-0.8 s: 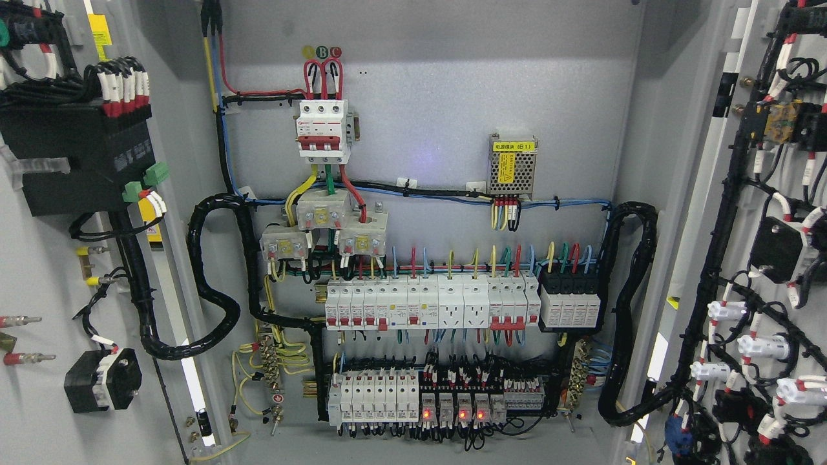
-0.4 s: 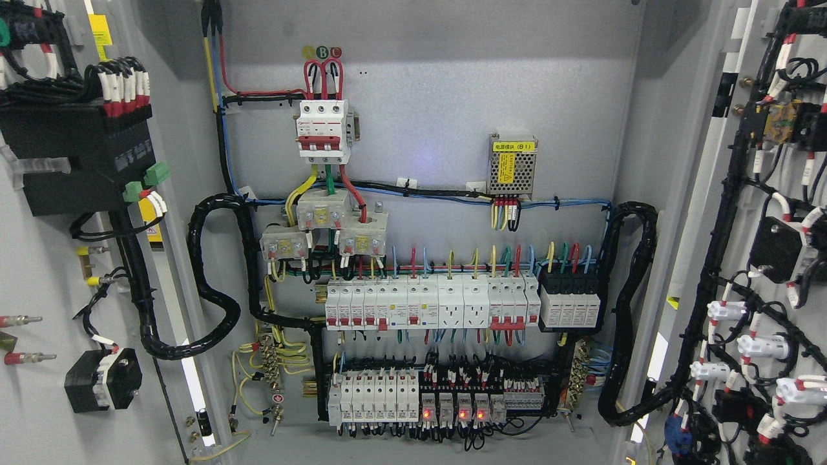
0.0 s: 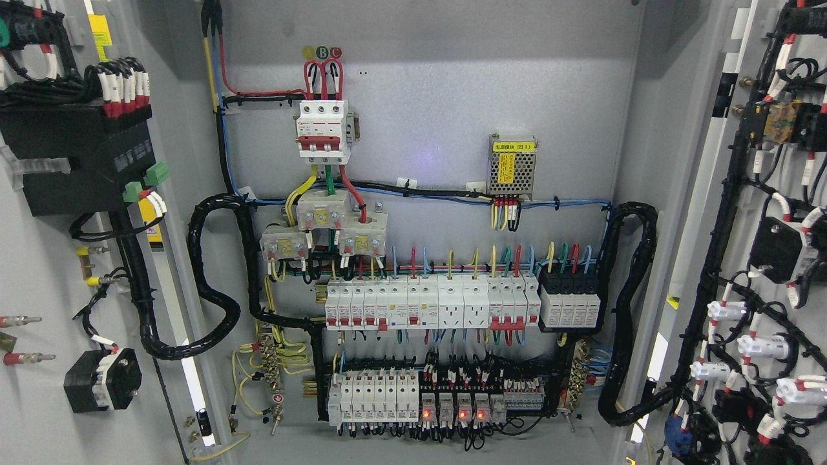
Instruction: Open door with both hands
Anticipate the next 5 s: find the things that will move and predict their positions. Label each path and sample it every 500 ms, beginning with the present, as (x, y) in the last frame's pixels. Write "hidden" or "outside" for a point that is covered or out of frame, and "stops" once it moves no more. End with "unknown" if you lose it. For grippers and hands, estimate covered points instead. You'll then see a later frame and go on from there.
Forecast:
grey cabinet door with wiring: (83, 245) (79, 248) (75, 251) (71, 255) (67, 258) stops

